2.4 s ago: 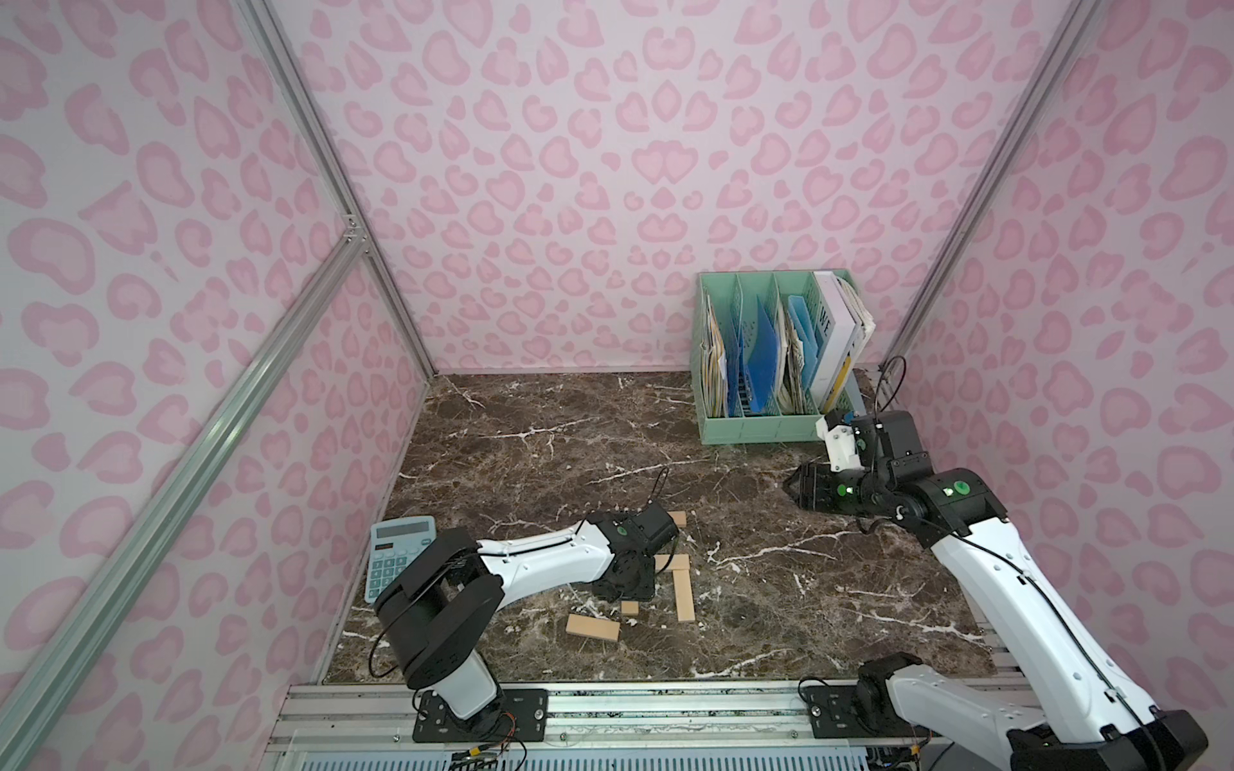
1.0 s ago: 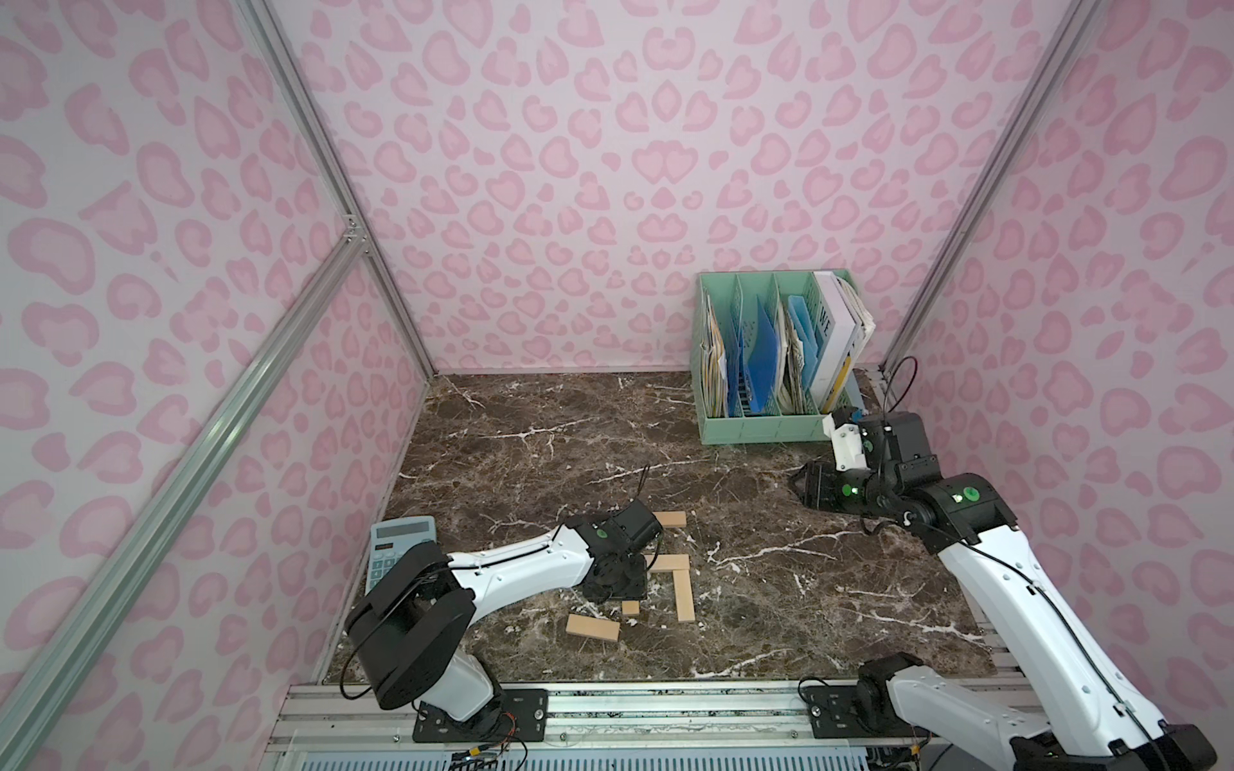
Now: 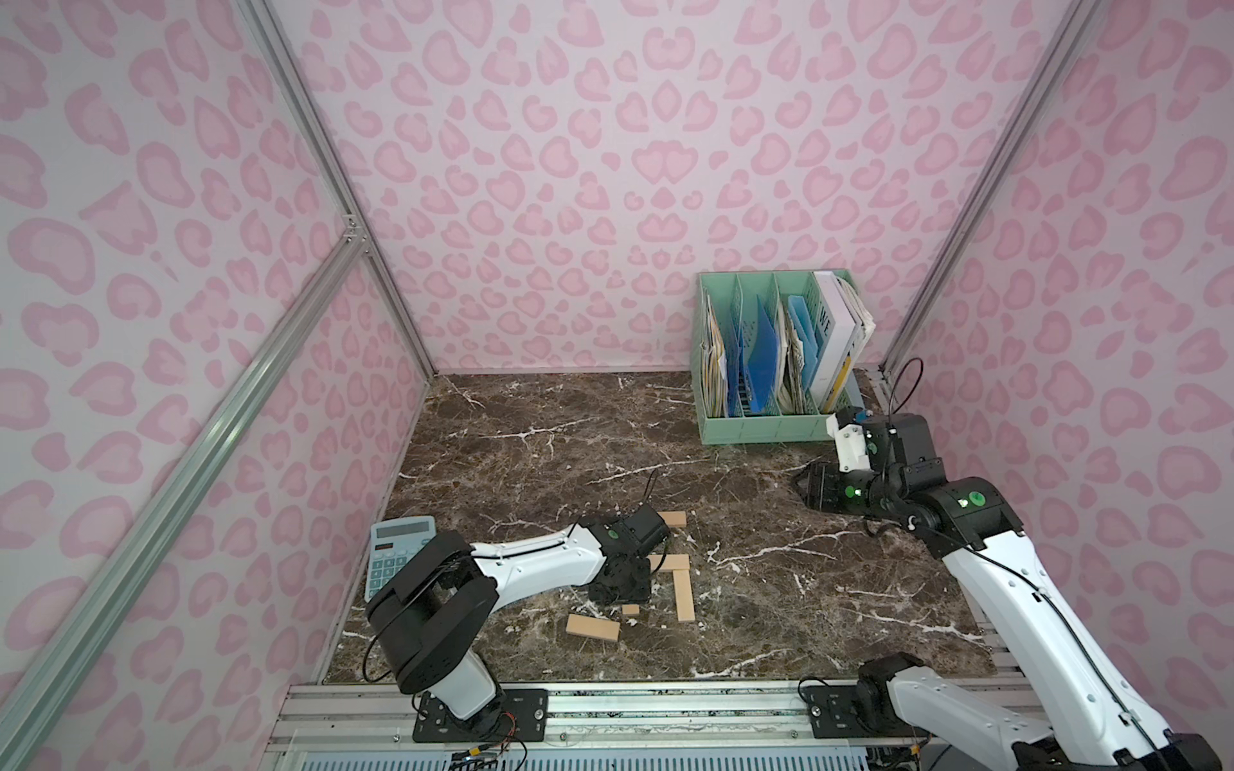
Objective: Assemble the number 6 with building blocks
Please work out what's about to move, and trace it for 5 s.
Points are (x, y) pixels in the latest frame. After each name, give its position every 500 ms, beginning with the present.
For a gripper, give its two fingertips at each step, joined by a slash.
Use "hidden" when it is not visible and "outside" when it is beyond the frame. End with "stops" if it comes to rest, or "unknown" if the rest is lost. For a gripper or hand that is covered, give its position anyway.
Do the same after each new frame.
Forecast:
robot's left gripper: (618, 596)/(641, 595) (620, 596)/(641, 596) (621, 596)/(642, 596) (623, 595)/(644, 595) (619, 593)/(647, 594) (593, 536)/(627, 535) (495, 491)/(537, 481) (485, 498)/(527, 486) stops
robot's right gripper: (794, 478)/(818, 481) (797, 480)/(821, 483) (798, 480)/(822, 484) (798, 482)/(821, 486) (797, 483)/(822, 487) (775, 482)/(803, 482) (645, 602)/(661, 575) (593, 631)/(601, 597) (590, 646)/(597, 613) (595, 653)/(602, 622) (590, 645)/(595, 624)

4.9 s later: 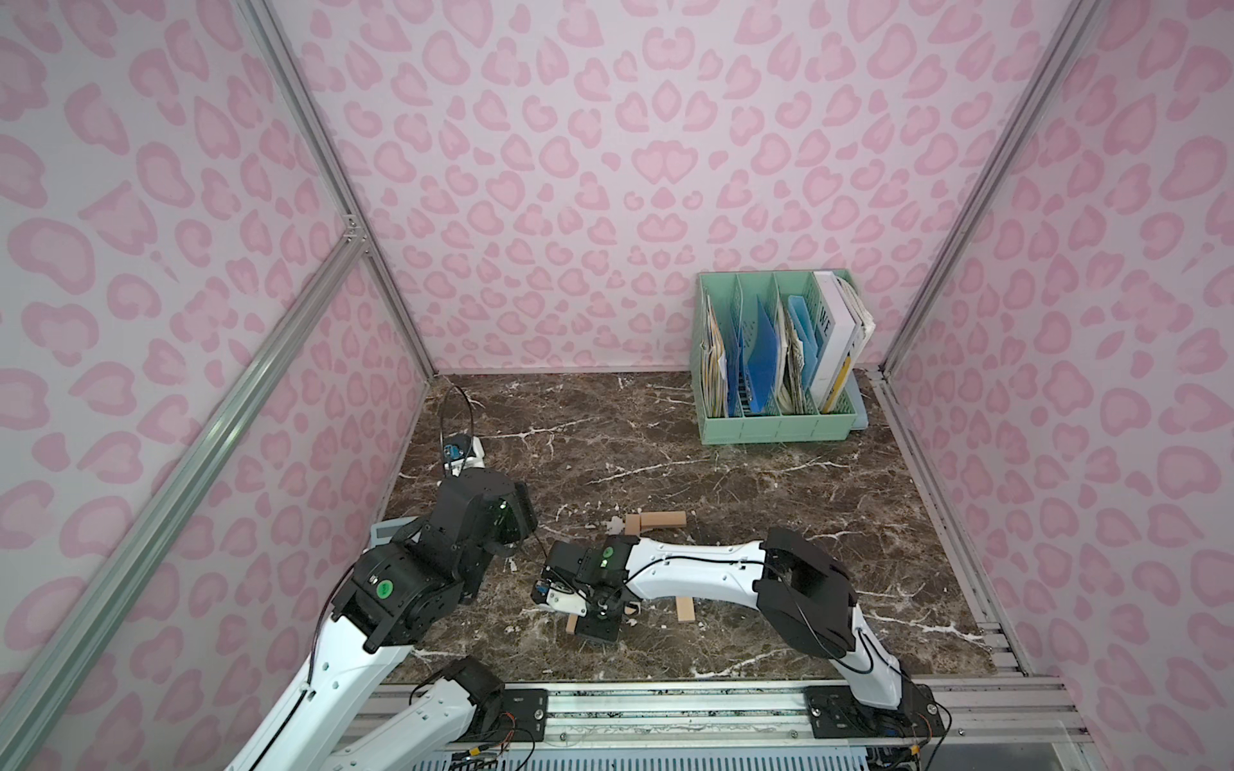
robot's right gripper: (589, 647)/(595, 621) (595, 649)/(599, 631) (630, 663)/(633, 644) (641, 663)/(645, 645) (649, 658)/(653, 640) (654, 656)/(656, 637) (653, 650)/(655, 632) stops

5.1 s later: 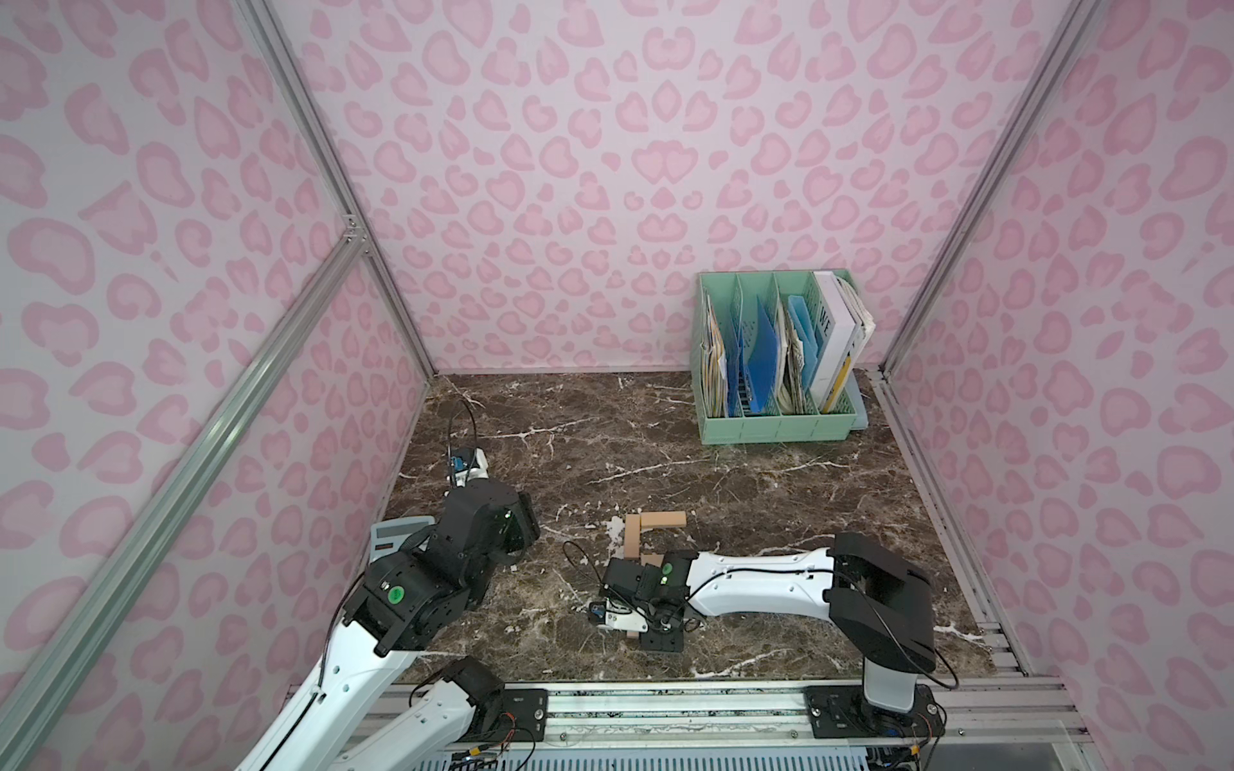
robot's left gripper: (491, 508)/(529, 497) (491, 508)/(529, 497) (491, 508)/(528, 497) (491, 509)/(529, 498) (491, 511)/(529, 499) (492, 511)/(529, 499) (486, 504)/(532, 491) (430, 472)/(492, 458) (452, 506)/(501, 495) (471, 483)/(518, 476) (467, 471)/(514, 462)
robot's right gripper: (652, 646)/(653, 626) (651, 644)/(652, 624) (650, 642)/(651, 623) (651, 641)/(652, 619) (651, 641)/(652, 617) (652, 640)/(653, 614) (646, 641)/(652, 591) (797, 449)/(850, 442) (822, 505)/(874, 508) (816, 471)/(865, 473) (821, 466)/(869, 467)

